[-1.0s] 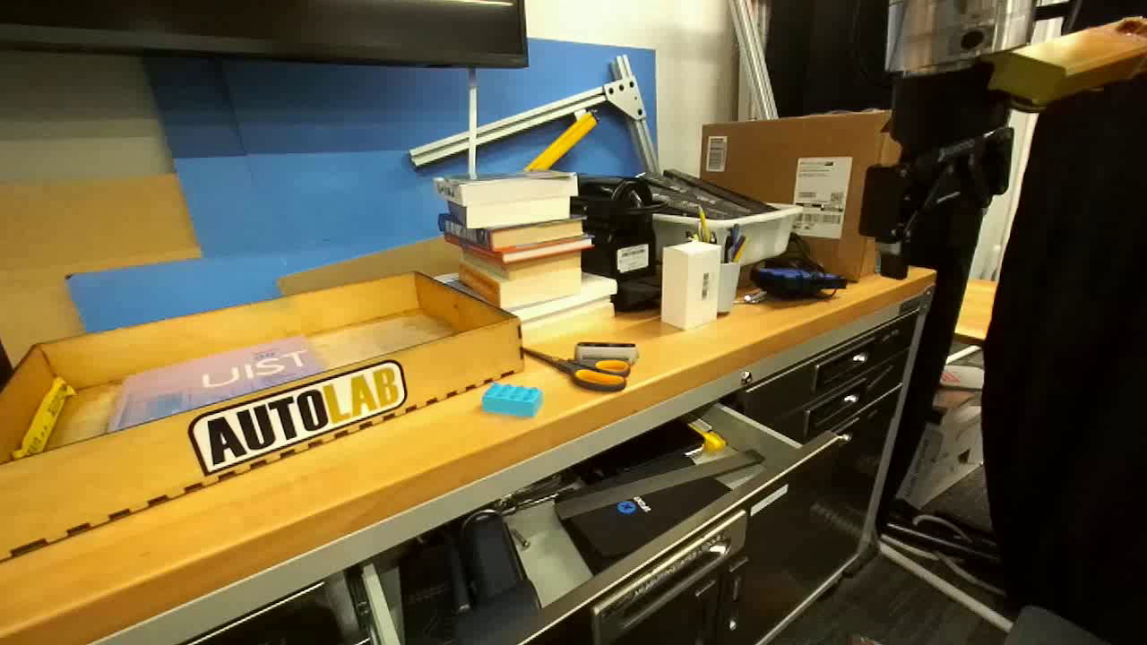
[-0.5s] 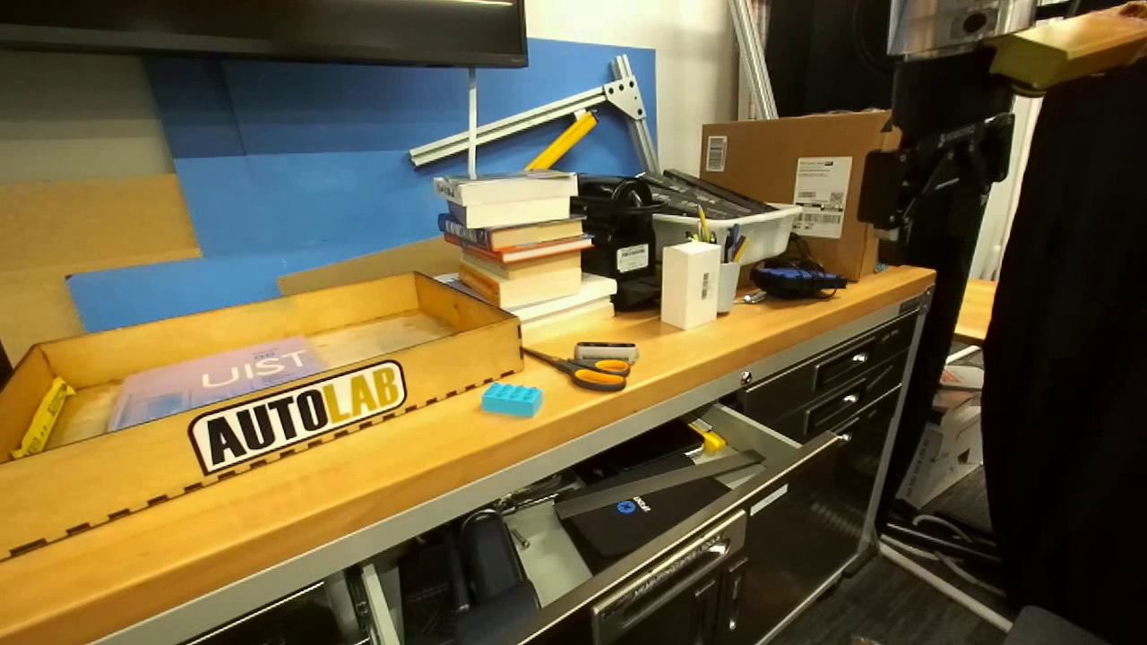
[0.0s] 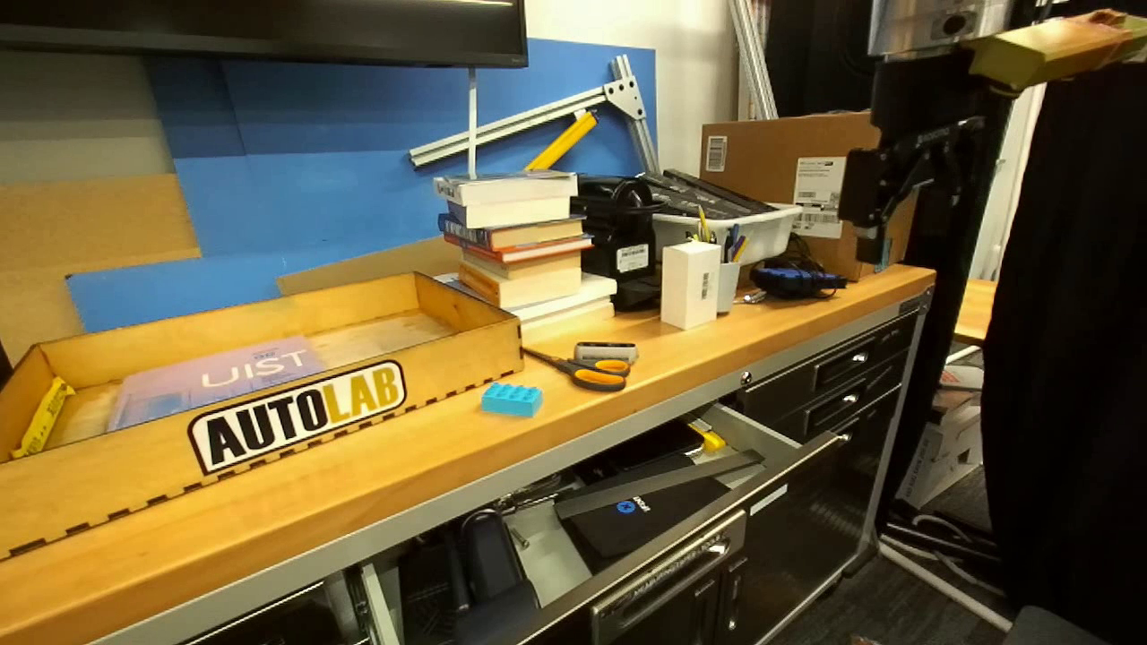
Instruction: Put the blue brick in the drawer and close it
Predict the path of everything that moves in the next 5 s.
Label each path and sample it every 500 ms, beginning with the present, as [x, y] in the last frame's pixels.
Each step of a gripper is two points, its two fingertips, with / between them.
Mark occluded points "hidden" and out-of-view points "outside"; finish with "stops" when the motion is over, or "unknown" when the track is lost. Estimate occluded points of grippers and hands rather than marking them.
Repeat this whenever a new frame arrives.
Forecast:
blue brick: [513, 400] [513, 400] [513, 400] [513, 400] [513, 400] [519, 394] [571, 385] [641, 399] [674, 430] [679, 461] [681, 475]
gripper: [933, 236]/[873, 263] [734, 256]/[693, 271] [629, 300]/[589, 318] [568, 336]/[524, 361] [545, 367]/[502, 398] [537, 388]/[509, 410] [573, 384]/[558, 397] [662, 392]/[648, 404] [693, 434]/[677, 446] [710, 423]/[671, 449] [805, 436]/[755, 463]

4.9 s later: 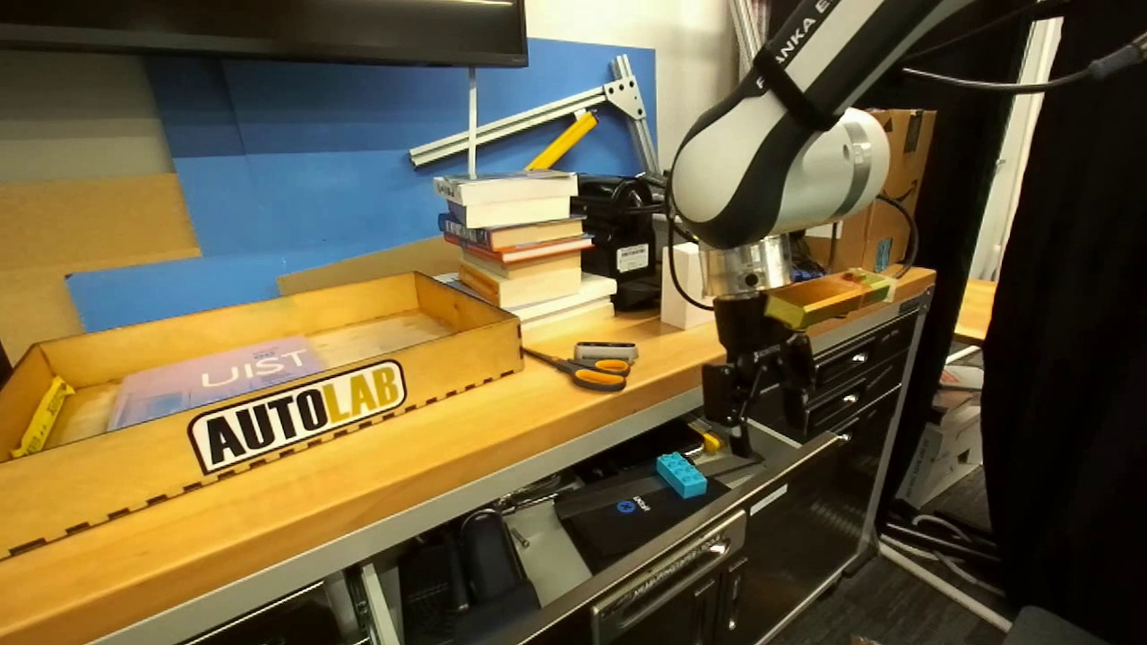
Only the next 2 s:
black metal drawer: [600, 530] [600, 530] [591, 527] [569, 520] [547, 513]
gripper: [795, 430]/[746, 457] [825, 476]/[772, 502] [810, 484]/[752, 508] [759, 458]/[695, 471] [751, 441]/[685, 450]

